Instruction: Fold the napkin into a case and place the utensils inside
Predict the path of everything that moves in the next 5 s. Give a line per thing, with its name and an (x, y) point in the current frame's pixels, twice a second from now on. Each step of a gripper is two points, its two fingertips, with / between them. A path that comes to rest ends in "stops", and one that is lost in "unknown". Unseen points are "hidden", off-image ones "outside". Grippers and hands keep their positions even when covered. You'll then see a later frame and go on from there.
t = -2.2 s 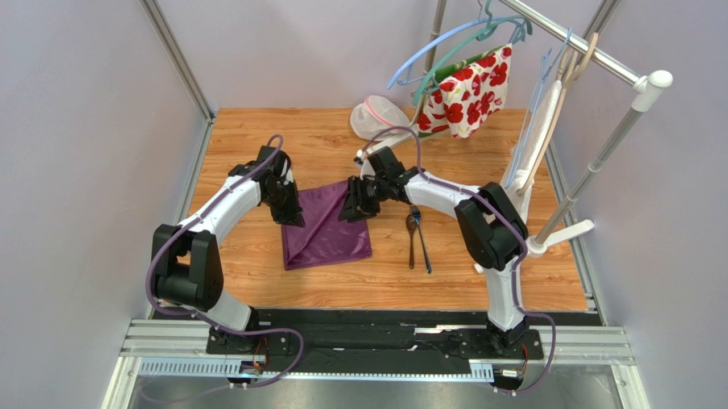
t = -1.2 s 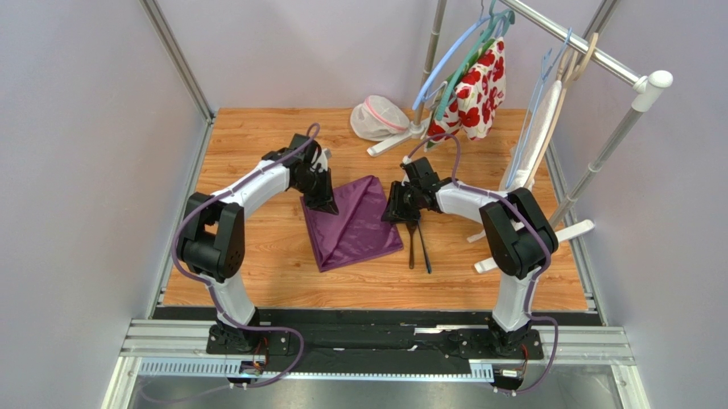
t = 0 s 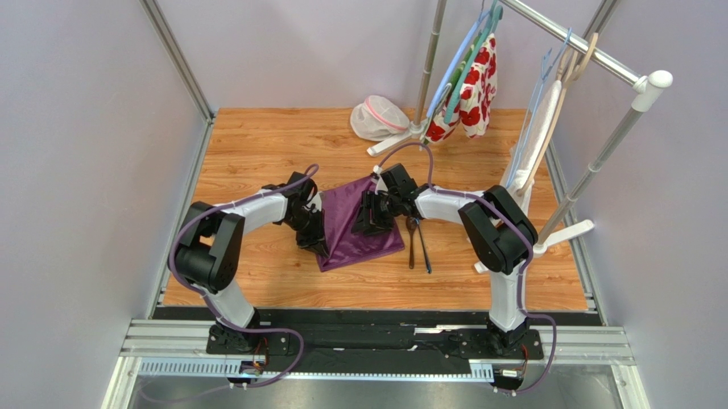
robot's left gripper: (329, 255)/(329, 255) (319, 259)/(319, 259) (327, 246)/(327, 246) (326, 259)/(326, 259) (326, 263)/(326, 263) (328, 262)/(328, 262) (327, 261)/(327, 261) (318, 209)/(318, 209) (312, 210)/(312, 210) (307, 208)/(307, 208) (304, 205)/(307, 203)
robot's right gripper: (353, 230)/(364, 232) (353, 229)/(364, 231) (350, 228)/(362, 231) (321, 227)/(337, 229) (322, 231)/(337, 235) (334, 206)/(347, 212) (338, 187)/(350, 192) (345, 184)/(358, 189) (349, 172)/(359, 177) (352, 169)/(361, 174) (352, 168)/(367, 175)

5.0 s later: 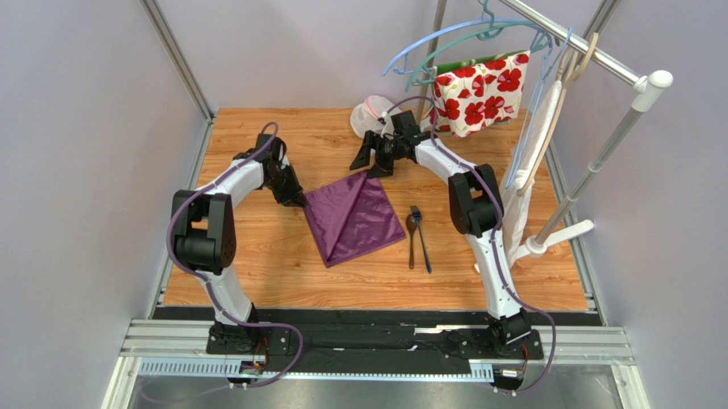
purple napkin: (353, 218) (353, 218) (353, 218) (353, 218) (352, 218) (351, 218) (351, 218) (351, 218) (350, 219) (327, 227) (277, 238)
robot's left gripper: (304, 205)/(307, 203) (301, 193)/(306, 190) (295, 195)/(303, 189) (296, 197)/(306, 193) (297, 203)/(308, 199) (302, 202)/(304, 201) (303, 201)/(303, 201) (303, 201)/(303, 201) (303, 201)/(303, 201) (287, 203)/(287, 203) (243, 178)/(243, 178)
robot's right gripper: (352, 168)/(367, 175) (333, 192)/(355, 187) (333, 230)/(359, 215) (328, 235)/(355, 220) (322, 240)/(348, 225) (313, 250)/(335, 235) (320, 259)/(334, 249) (321, 261)/(332, 253) (324, 258)/(327, 256) (309, 263)/(309, 263) (249, 259)/(249, 259)

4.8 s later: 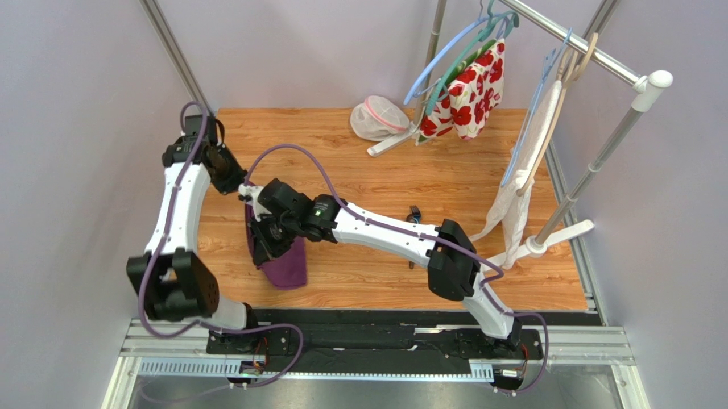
purple napkin: (276, 241) (277, 232) (305, 231) (321, 225) stops
robot's left gripper: (248, 187)/(248, 187) (295, 173)/(295, 173) (347, 192)/(347, 192) (352, 172)/(361, 170) (353, 160)/(358, 160) (351, 177)/(358, 176) (351, 175)/(357, 175) (354, 183)/(356, 182) stops
robot's right gripper: (256, 262)/(256, 262) (293, 249)/(293, 249) (347, 258)/(347, 258) (364, 255)/(381, 255) (374, 215)/(385, 216) (367, 202)/(367, 202) (363, 187)/(363, 187) stops

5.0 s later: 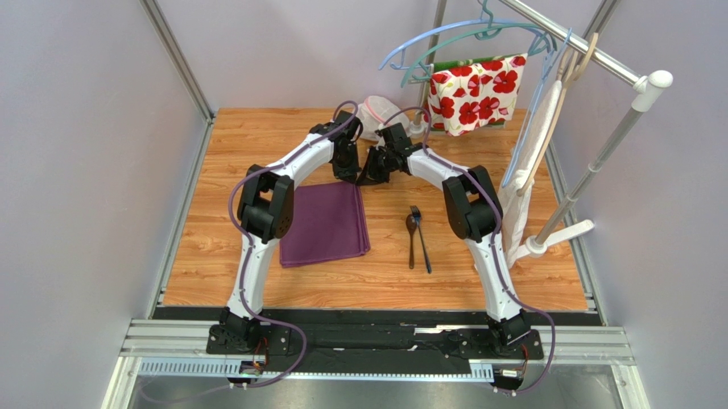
robot's left gripper: (356, 181)/(356, 181) (358, 180)/(358, 180) (359, 178)/(364, 177) (350, 206)/(354, 206) (367, 230)/(372, 230) (361, 230)/(367, 230) (364, 234)/(371, 233) (370, 235)/(373, 234) (365, 233)/(366, 233) (370, 248)/(370, 248) (354, 229)/(354, 229)
robot's right gripper: (359, 182)/(359, 182) (367, 183)/(367, 183) (368, 208)/(368, 208) (373, 233)/(373, 233) (372, 237)/(372, 237) (370, 242)/(370, 242) (369, 244)/(369, 244) (371, 245)/(371, 245) (374, 244)/(374, 244) (379, 243)/(379, 243) (373, 241)/(373, 241)

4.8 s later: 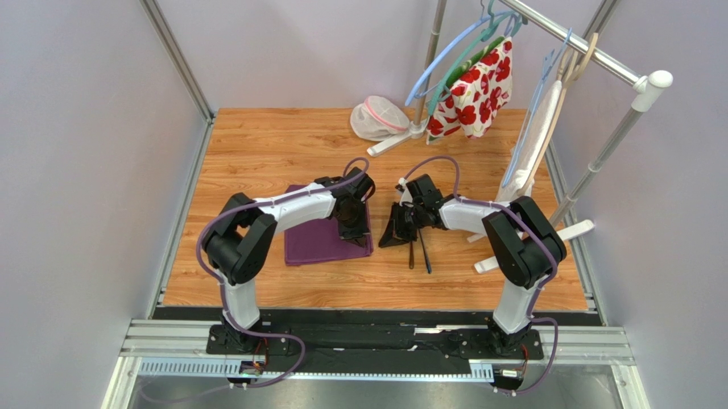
purple napkin: (329, 223) (328, 223) (329, 224) (330, 224) (332, 223) (335, 222) (339, 223) (339, 223) (339, 225) (351, 231) (351, 231)
robot's left gripper: (364, 244)/(364, 244) (312, 201)/(312, 201) (295, 187)/(295, 187) (294, 193)/(294, 193) (294, 191)/(294, 191) (288, 192)/(288, 192) (295, 190)/(295, 190) (297, 202)/(297, 202) (293, 222)/(293, 222) (294, 234)/(300, 231) (291, 238)/(299, 232)
robot's right gripper: (379, 245)/(379, 245) (354, 237)/(354, 237) (367, 247)/(367, 247) (370, 247)/(370, 247) (373, 248)/(373, 248) (377, 240)/(377, 240) (388, 231)/(388, 231) (385, 232)/(387, 232) (387, 220)/(389, 220) (393, 216)/(404, 214) (356, 240)/(378, 230)

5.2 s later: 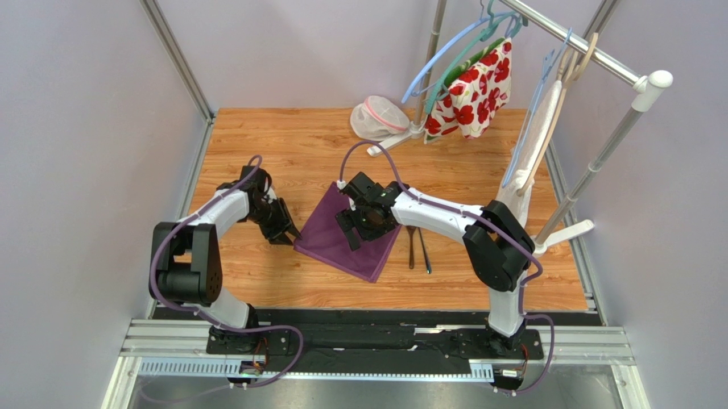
purple napkin: (351, 231) (351, 231) (353, 231) (353, 231) (353, 231) (352, 232) (347, 254) (349, 259) (356, 252) (361, 250) (364, 249)
robot's left gripper: (293, 243)/(301, 237) (292, 248)/(300, 242) (296, 248)/(302, 244) (299, 245)/(300, 244) (299, 244)/(300, 243) (299, 241)/(299, 241) (291, 242)/(291, 242) (300, 229)/(300, 229) (316, 218)/(316, 218) (323, 213)/(323, 213) (327, 210)/(327, 210)
robot's right gripper: (353, 249)/(375, 236) (337, 255)/(359, 235) (327, 263)/(340, 247) (330, 268)/(339, 256) (327, 269)/(334, 260) (329, 261)/(329, 261) (314, 278)/(314, 278) (319, 268)/(319, 268) (333, 256)/(333, 256) (339, 253)/(339, 253) (339, 250)/(339, 250)

